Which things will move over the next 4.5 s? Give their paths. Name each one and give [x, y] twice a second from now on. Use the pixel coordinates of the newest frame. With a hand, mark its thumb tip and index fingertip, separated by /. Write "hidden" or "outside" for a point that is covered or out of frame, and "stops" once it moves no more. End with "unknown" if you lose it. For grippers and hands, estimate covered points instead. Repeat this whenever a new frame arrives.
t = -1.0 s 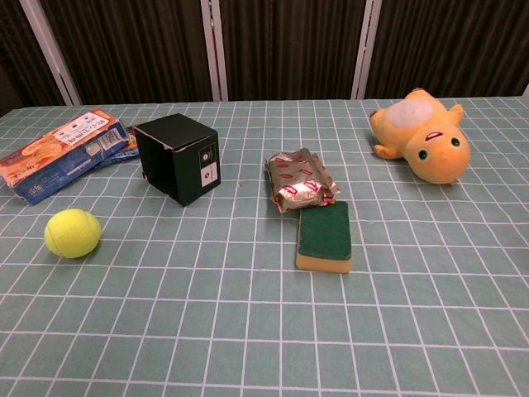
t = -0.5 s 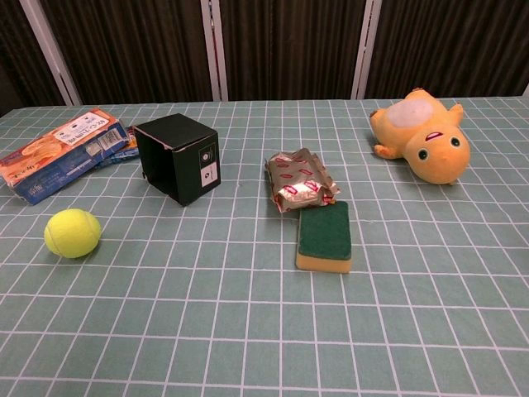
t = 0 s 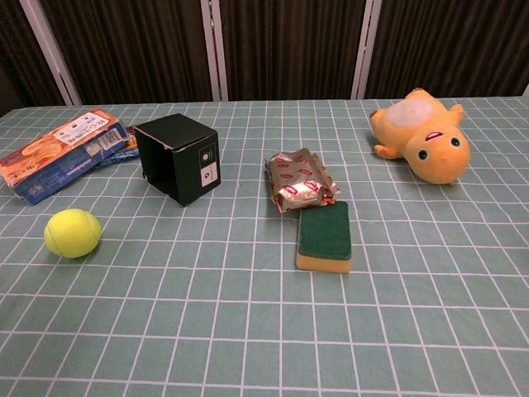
yellow tennis ball: [73, 233] [73, 233] [100, 220] [120, 209] [134, 198] [146, 187] [155, 175] [160, 172] [176, 166] [181, 163]
five-fingered robot hand: outside [20, 267]/[22, 267] [52, 257]/[55, 257] [78, 244]/[81, 244] [97, 233]/[99, 234] [113, 223]/[116, 224] [133, 216]/[136, 216] [136, 210]/[144, 207] [134, 217]/[146, 210] [140, 222]/[151, 212]

